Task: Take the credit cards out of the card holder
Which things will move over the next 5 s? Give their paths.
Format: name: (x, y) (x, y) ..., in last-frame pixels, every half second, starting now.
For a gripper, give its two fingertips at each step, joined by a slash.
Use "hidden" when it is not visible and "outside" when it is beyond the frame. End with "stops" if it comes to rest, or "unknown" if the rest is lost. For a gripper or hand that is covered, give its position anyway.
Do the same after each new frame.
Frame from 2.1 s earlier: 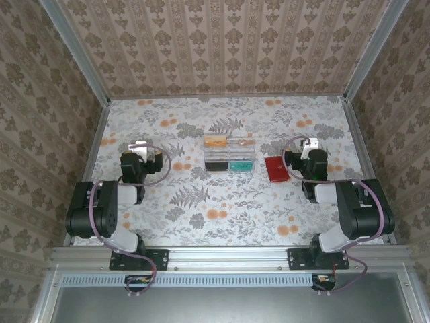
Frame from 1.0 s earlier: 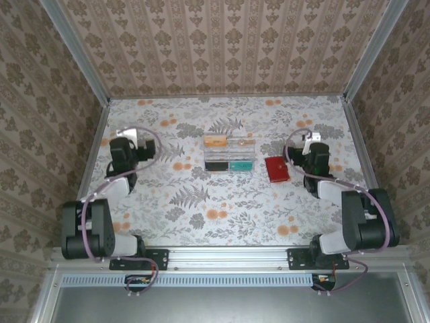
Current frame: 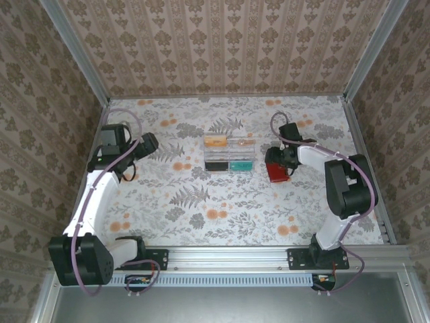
red card holder: (277, 169) (268, 187) (255, 203) (235, 207) (234, 207) (233, 208) (231, 207) (227, 206) (218, 206) (213, 207) (211, 207)
robot's left gripper: (131, 152)/(152, 141) (131, 155)/(153, 144) (136, 162)/(157, 152) (139, 167)/(161, 159) (142, 172)/(164, 165) (142, 175)/(164, 167) (144, 176)/(166, 169) (174, 183)/(182, 181) (203, 194)/(203, 194) (208, 203)/(208, 203) (206, 203)/(207, 202)
robot's right gripper: (270, 160)/(285, 163) (271, 177)/(283, 179) (252, 198)/(264, 199) (229, 198)/(242, 197) (235, 203)/(245, 201) (234, 204)/(244, 201) (235, 204)/(238, 203) (233, 202)/(234, 202) (220, 201)/(221, 200) (216, 201)/(217, 201) (220, 198)/(221, 198)

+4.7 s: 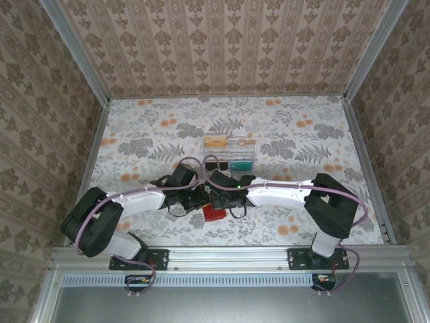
red card holder: (213, 208) (210, 206) (219, 202) (227, 199) (232, 199) (233, 199) (231, 199) (229, 199) stops
robot's left gripper: (209, 203)/(209, 203) (194, 195)/(205, 190) (177, 186)/(192, 179) (179, 189)/(194, 182) (185, 192)/(201, 188) (196, 192)/(209, 190) (210, 196)/(219, 194) (217, 198)/(225, 197) (220, 197)/(228, 196) (215, 198)/(223, 197) (216, 199)/(226, 198)
robot's right gripper: (218, 201)/(219, 200) (220, 196)/(221, 196) (221, 185)/(222, 185) (258, 190)/(259, 190) (259, 196)/(269, 198) (252, 193)/(257, 194) (255, 198)/(256, 198) (253, 197)/(254, 197) stops

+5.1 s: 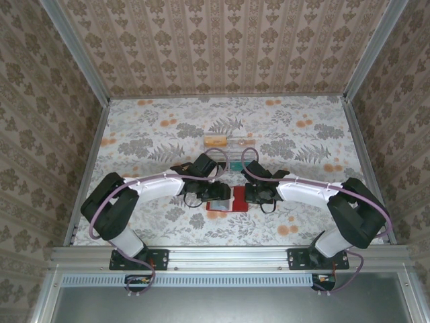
robot's left gripper: (217, 198)/(228, 197) (229, 196)/(238, 196) (238, 194)/(247, 194) (234, 192)/(242, 192) (214, 188)/(223, 187) (208, 198)/(217, 197) (210, 200)/(219, 199) (216, 200)/(226, 199) (225, 197)/(235, 196) (234, 194)/(244, 193) (236, 195)/(244, 194)

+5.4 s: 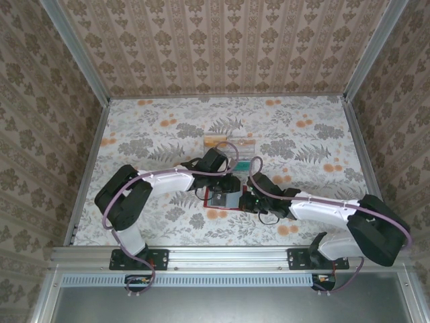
robot's left gripper: (234, 190)/(239, 189) (219, 182)/(226, 181) (211, 196)/(216, 195) (215, 195)/(220, 195) (215, 195)/(220, 195) (206, 193)/(211, 192) (207, 196)/(211, 195) (213, 192)/(216, 191) stops
robot's right gripper: (240, 204)/(241, 204) (240, 204)/(240, 204) (237, 201)/(239, 201) (235, 199)/(237, 200) (232, 198)/(235, 199) (225, 194)/(227, 194) (225, 193)/(228, 194) (228, 192)/(232, 193) (228, 193)/(231, 194) (229, 194)/(230, 194) (233, 194)/(234, 194)

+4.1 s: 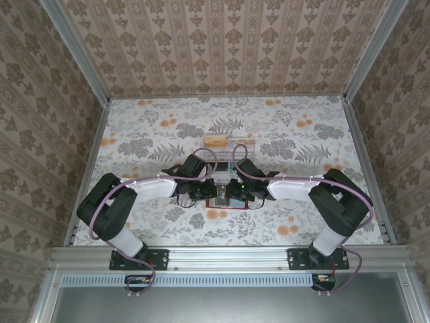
black credit card: (222, 194) (224, 194) (225, 194) (226, 194) (232, 194) (240, 189) (238, 168) (228, 165) (223, 170) (221, 172) (219, 172)
robot's left gripper: (215, 195)/(216, 195) (215, 195)/(215, 195) (215, 195)/(215, 195) (215, 195)/(216, 195) (215, 195)/(215, 195) (215, 195)/(215, 195) (196, 172)/(211, 168) (164, 164)/(183, 155) (158, 167)/(177, 158) (155, 167)/(175, 158) (154, 169)/(173, 160)
robot's right gripper: (227, 193)/(231, 194) (229, 193)/(230, 194) (232, 194)/(235, 195) (230, 194)/(231, 194) (237, 193)/(238, 193) (246, 193)/(247, 193) (242, 166)/(243, 166) (222, 159)/(222, 159) (218, 167)/(218, 166) stops

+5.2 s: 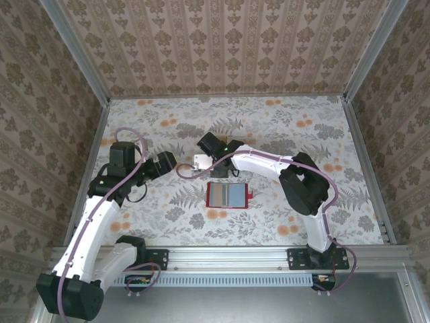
robot's left gripper: (154, 169)/(173, 160) (154, 169)/(173, 160) (154, 169)/(173, 160) (156, 170)/(173, 161) (182, 177)/(190, 173) (204, 188)/(207, 187) (211, 193)/(215, 192) (214, 194)/(218, 193) (218, 195)/(225, 193) (219, 194)/(226, 193) (222, 194)/(229, 193)
robot's right gripper: (217, 166)/(217, 166) (216, 165)/(216, 161) (216, 160)/(217, 154) (216, 159)/(218, 153) (228, 166)/(229, 165) (242, 192)/(243, 192) (242, 194)/(242, 194) (242, 194)/(242, 194) (241, 195)/(242, 195) (245, 192)/(246, 192) (251, 197)/(253, 197)

